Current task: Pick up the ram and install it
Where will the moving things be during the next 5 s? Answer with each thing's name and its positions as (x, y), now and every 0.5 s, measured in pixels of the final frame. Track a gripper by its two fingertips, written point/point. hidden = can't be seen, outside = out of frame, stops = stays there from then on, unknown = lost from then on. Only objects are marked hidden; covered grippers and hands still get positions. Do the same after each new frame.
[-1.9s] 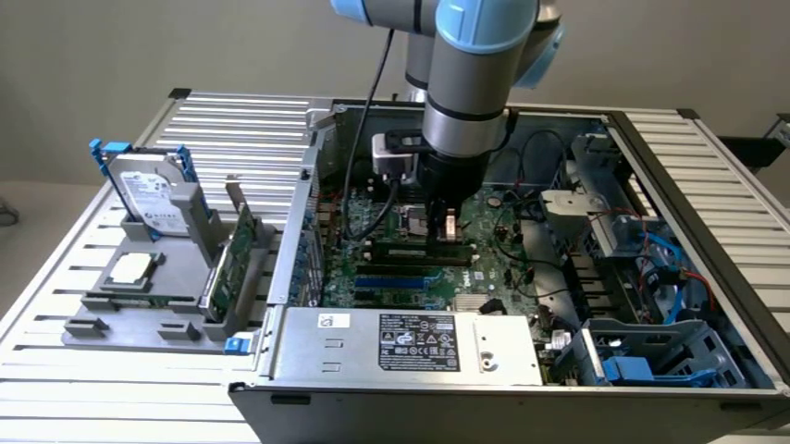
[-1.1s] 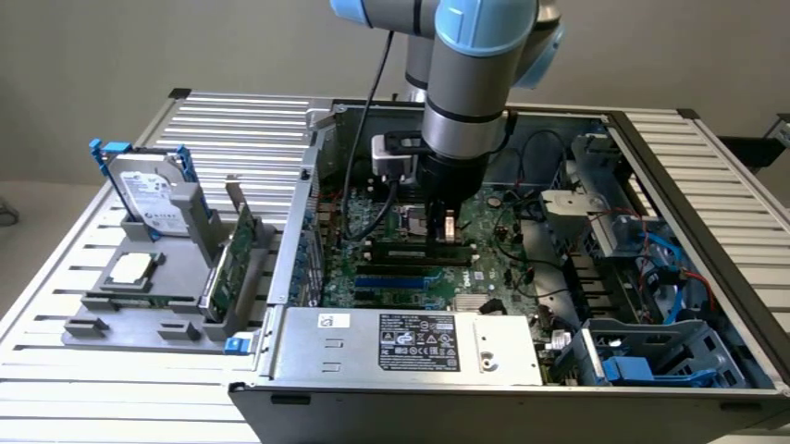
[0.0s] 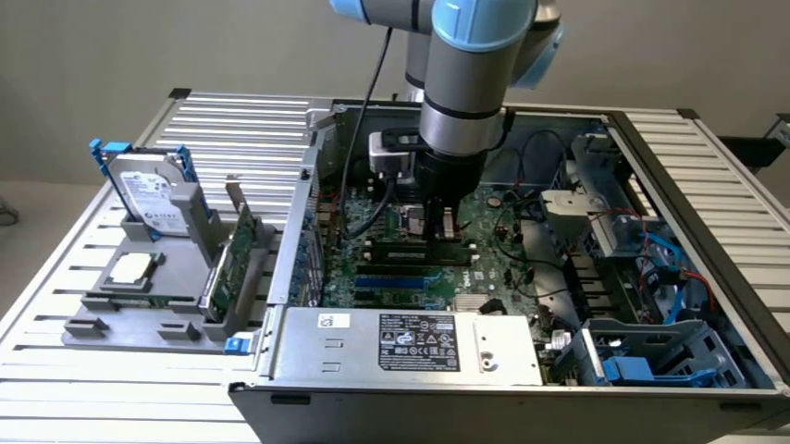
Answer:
gripper: (428, 238)/(431, 258) (427, 231)/(431, 251) (427, 222)/(431, 242) (426, 224)/(428, 235) (426, 229)/(427, 229) (426, 229)/(427, 229) (426, 229)/(427, 229) (426, 229)/(426, 230) (424, 232)/(424, 232) (422, 236)/(422, 236) (420, 240)/(420, 240)

